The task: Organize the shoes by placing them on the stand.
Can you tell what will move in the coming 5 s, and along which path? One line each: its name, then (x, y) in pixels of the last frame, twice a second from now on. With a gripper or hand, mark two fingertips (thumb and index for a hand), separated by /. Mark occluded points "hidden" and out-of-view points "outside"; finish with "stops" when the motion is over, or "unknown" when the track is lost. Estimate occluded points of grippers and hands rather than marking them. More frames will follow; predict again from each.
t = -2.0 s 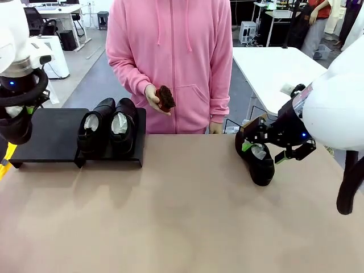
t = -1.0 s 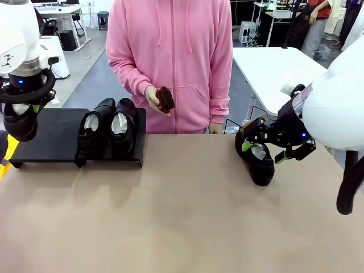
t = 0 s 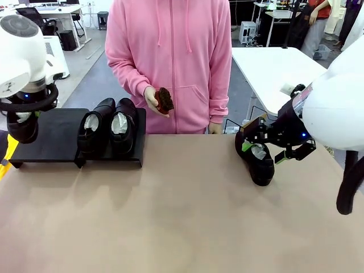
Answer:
black leather shoe: (30, 113) (30, 120) (32, 125) (33, 127) stops
hand on the left: (158, 105)/(169, 117) (158, 105)/(169, 117) (158, 104)/(169, 116) (158, 104)/(169, 115) (158, 104)/(169, 116) (159, 104)/(170, 116) (158, 103)/(171, 114) (158, 102)/(171, 112) (159, 98)/(173, 108) (157, 97)/(172, 107) (157, 96)/(170, 107)
robot's left gripper: (37, 113)/(36, 113) (39, 123)/(38, 122) (41, 126)/(39, 126) (42, 127)/(39, 127) (44, 125)/(30, 123) (41, 122)/(27, 120) (42, 123)/(28, 122) (50, 113)/(35, 111) (57, 119)/(41, 116) (74, 161)/(62, 157) (73, 157)/(63, 156)

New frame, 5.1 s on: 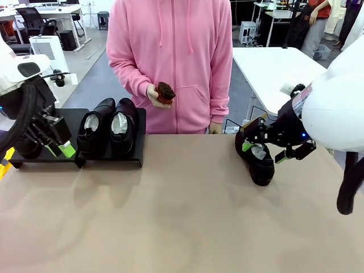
black leather shoe: (255, 156) (255, 156) (255, 156) (255, 156) (255, 156) (255, 156) (255, 156) (255, 155) (250, 154) (225, 164) (205, 190)
robot's right gripper: (276, 161)/(246, 148) (273, 138)/(244, 134) (262, 142)/(237, 142) (262, 148)/(237, 148) (259, 159)/(234, 158) (256, 160)/(232, 160) (252, 160)/(239, 160) (249, 160)/(247, 160) (245, 151)/(244, 151) (212, 171)/(211, 171) (196, 190)/(194, 190)

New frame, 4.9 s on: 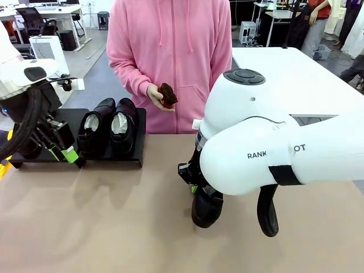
black leather shoe: (206, 189) (203, 195) (201, 197) stops
robot's left gripper: (74, 160)/(64, 158) (74, 160)/(64, 158) (74, 160)/(64, 158) (74, 160)/(64, 158) (74, 160)/(64, 158) (74, 160)/(64, 158) (108, 177)/(97, 175) (167, 203)/(149, 203) (189, 193)/(159, 190) (193, 194)/(165, 191) (196, 197)/(168, 195)
robot's right gripper: (196, 190)/(195, 190) (195, 197)/(193, 197) (199, 191)/(186, 189) (209, 179)/(182, 171) (211, 181)/(180, 172) (211, 181)/(180, 173) (258, 147)/(229, 133) (304, 144)/(275, 127) (297, 142)/(268, 125) stops

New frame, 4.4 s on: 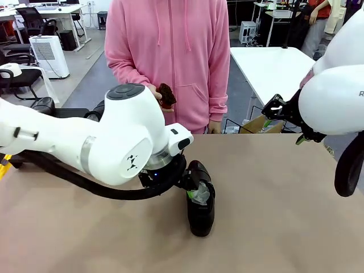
black leather shoe: (200, 198) (200, 198) (200, 198) (201, 199) (203, 201) (169, 164) (116, 119) (62, 91) (51, 103) (57, 114) (60, 120)
robot's left gripper: (192, 194)/(163, 191) (196, 195)/(168, 193) (195, 203)/(175, 202) (190, 205)/(185, 204) (190, 207)/(189, 206) (172, 182)/(171, 182) (92, 117)/(91, 117) (44, 98)/(43, 98) (38, 113)/(37, 113) (45, 123)/(44, 123) (49, 129)/(48, 129)

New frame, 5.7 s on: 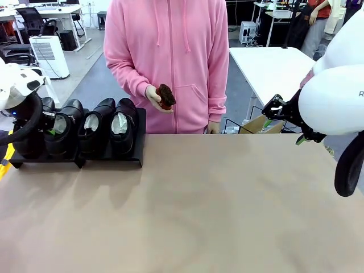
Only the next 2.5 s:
robot's left gripper: (54, 133)/(51, 133) (57, 126)/(45, 126) (51, 120)/(38, 121) stops

